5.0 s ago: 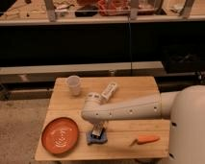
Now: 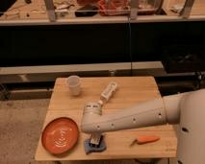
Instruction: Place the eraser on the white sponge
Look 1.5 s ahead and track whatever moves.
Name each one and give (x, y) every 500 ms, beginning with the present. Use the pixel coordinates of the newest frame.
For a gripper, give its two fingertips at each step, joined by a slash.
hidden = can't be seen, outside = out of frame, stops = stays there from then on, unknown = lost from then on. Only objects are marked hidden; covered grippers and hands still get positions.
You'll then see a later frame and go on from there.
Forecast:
robot's right gripper: (96, 134)/(94, 133) (96, 136)/(94, 135) (98, 137)/(92, 135) (106, 135)/(88, 129)

